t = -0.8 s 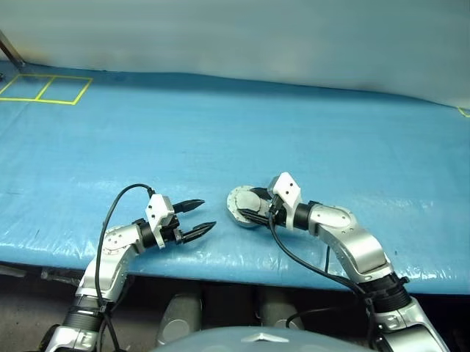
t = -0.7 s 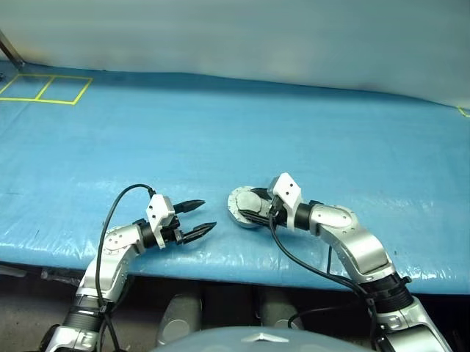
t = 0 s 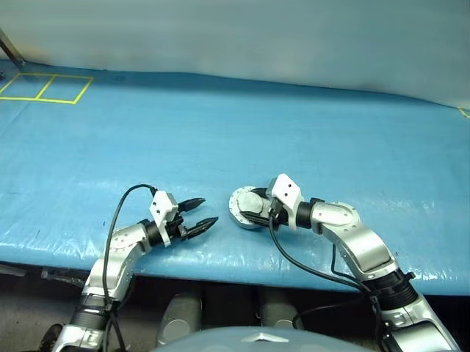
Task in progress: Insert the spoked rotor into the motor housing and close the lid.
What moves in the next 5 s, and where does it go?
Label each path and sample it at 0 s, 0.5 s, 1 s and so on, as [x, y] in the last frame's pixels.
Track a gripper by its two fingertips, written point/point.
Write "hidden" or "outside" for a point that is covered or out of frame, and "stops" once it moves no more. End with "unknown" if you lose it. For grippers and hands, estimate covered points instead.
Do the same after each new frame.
round silver motor housing with lid: [249, 208] [250, 208] [250, 208] [250, 208] [250, 208] [250, 208] [250, 208] [247, 208] [247, 204] [251, 184] [254, 164]
left gripper: [206, 199]/[219, 217] [225, 198]/[226, 200] [232, 197]/[232, 199] [238, 203]/[238, 205] [237, 203]/[238, 205] [237, 202]/[237, 205] [235, 202]/[236, 204] [233, 201]/[233, 204] [232, 199]/[232, 202] [230, 187]/[229, 191] [228, 176]/[226, 181]
right gripper: [250, 191]/[239, 212] [252, 191]/[240, 213] [253, 191]/[240, 213] [253, 191]/[240, 213] [256, 198]/[248, 208] [261, 206]/[257, 202] [260, 211]/[257, 205] [261, 212]/[258, 206] [262, 209]/[259, 203] [267, 189]/[265, 182] [272, 169]/[270, 161]

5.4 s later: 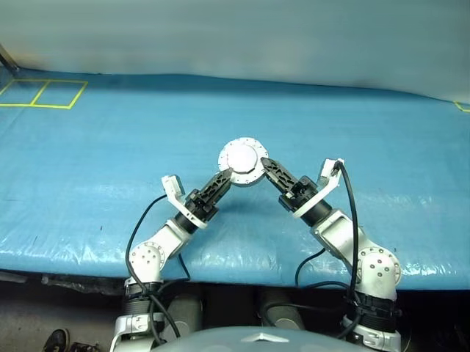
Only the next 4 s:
round silver motor housing with lid: [243, 162] [234, 169] [236, 168] [211, 172] [179, 167] [161, 165] stops
left gripper: [232, 169]/[231, 177] [238, 166]/[234, 176] [238, 166]/[234, 175] [214, 169]/[210, 176] [185, 158]/[178, 167] [158, 150]/[143, 164] [167, 146]/[151, 163] [226, 175]/[244, 203] [217, 169]/[236, 196]
right gripper: [264, 166]/[261, 158] [256, 172]/[252, 164] [256, 172]/[253, 163] [257, 167]/[253, 158] [256, 170]/[249, 164] [261, 172]/[248, 170] [277, 171]/[256, 174] [299, 173]/[273, 188] [302, 173]/[276, 188]

